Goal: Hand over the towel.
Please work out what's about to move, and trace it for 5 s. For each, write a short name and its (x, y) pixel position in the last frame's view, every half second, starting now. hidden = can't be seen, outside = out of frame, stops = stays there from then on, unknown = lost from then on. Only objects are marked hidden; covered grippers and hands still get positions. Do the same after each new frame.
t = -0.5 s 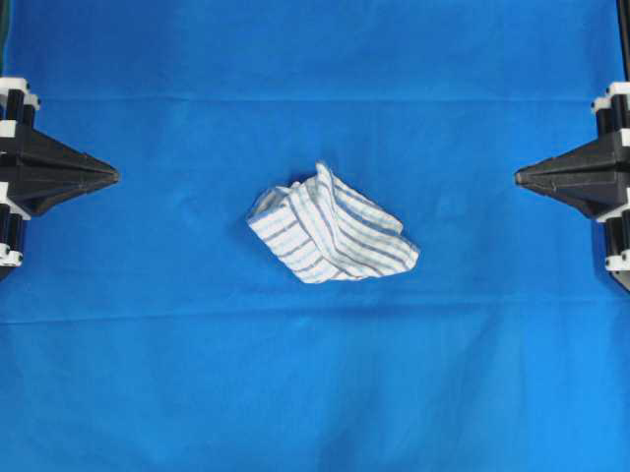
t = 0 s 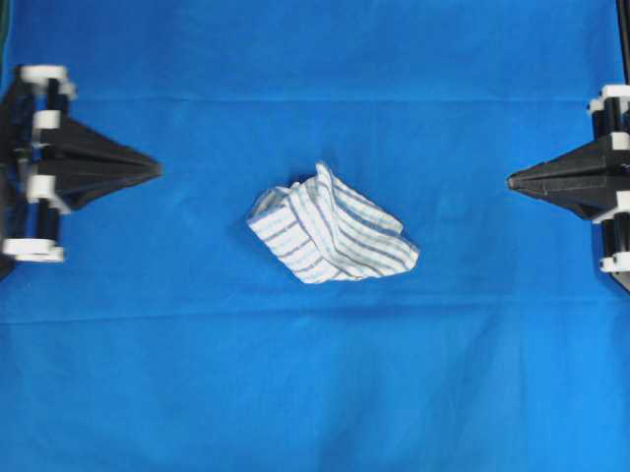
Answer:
white towel with blue stripes: (332, 229) (332, 229) (332, 229) (335, 227) (352, 218) (332, 189) (314, 175) (310, 173) (287, 170) (265, 166) (264, 163)
robot's left gripper: (139, 168) (259, 195) (312, 236) (322, 254) (325, 231) (272, 185) (237, 178) stops
robot's right gripper: (533, 186) (523, 191) (513, 196) (511, 198) (511, 197) (516, 194) (508, 191) (409, 187) (261, 187) (229, 192) (230, 193)

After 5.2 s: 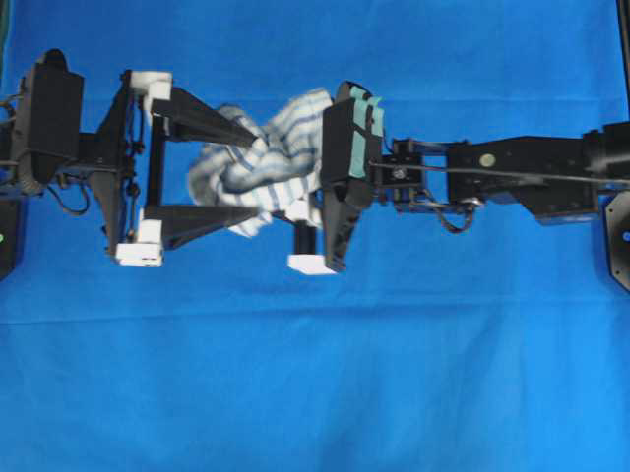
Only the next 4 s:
white towel with blue stripes: (264, 162) (317, 159) (371, 156) (361, 178) (339, 201) (333, 199) (313, 194) stops
robot's left gripper: (235, 174) (155, 170) (137, 172) (139, 175) (140, 178) (140, 178) (140, 178) (140, 179) (130, 177)
robot's right gripper: (238, 194) (337, 191) (374, 184) (346, 206) (342, 218) (343, 218) (350, 188) (403, 166) (424, 164)

